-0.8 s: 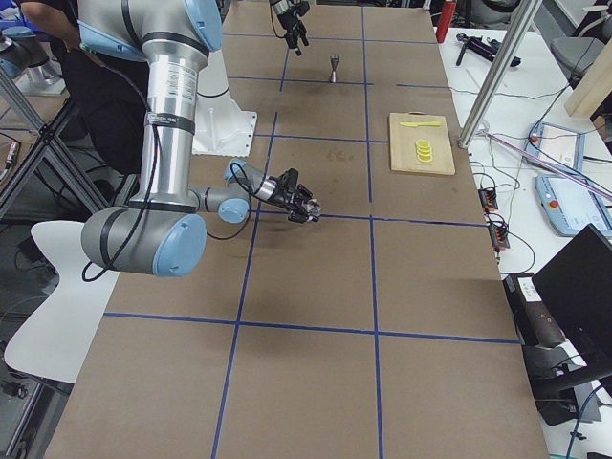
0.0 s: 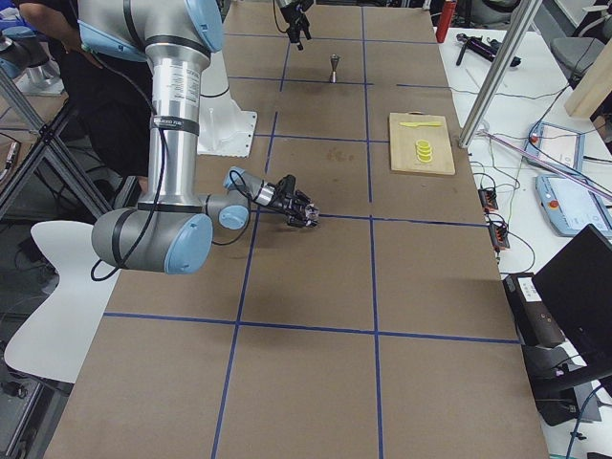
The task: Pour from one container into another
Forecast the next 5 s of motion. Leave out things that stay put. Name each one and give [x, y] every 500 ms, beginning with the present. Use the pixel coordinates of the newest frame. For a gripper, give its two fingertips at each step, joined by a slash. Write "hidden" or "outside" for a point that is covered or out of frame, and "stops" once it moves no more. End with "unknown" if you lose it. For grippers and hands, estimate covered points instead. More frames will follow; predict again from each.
robot's left gripper: [310, 42]/[303, 52] [311, 41]/[304, 51] [312, 40]/[304, 49] [313, 38]/[305, 47] [325, 30]/[316, 39] [347, 21]/[337, 33] [366, 12]/[354, 24] [371, 2]/[360, 13] outside/[361, 2] outside/[352, 3] outside/[348, 5]
robot's right gripper: [319, 214]/[317, 225] [318, 207]/[315, 227] [309, 206]/[307, 225] [291, 199]/[289, 220] [278, 187]/[276, 208] [275, 174]/[273, 194] [282, 168]/[281, 188] [294, 184]/[299, 207] [313, 225]/[322, 252] [324, 254]/[330, 283] [329, 253]/[330, 285]

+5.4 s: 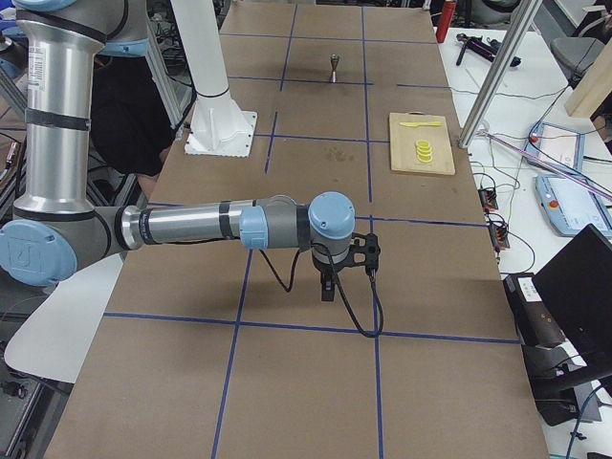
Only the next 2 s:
robot's right gripper: [329, 259]/[328, 292] [332, 283]/[331, 317] [333, 288]/[332, 322] stops

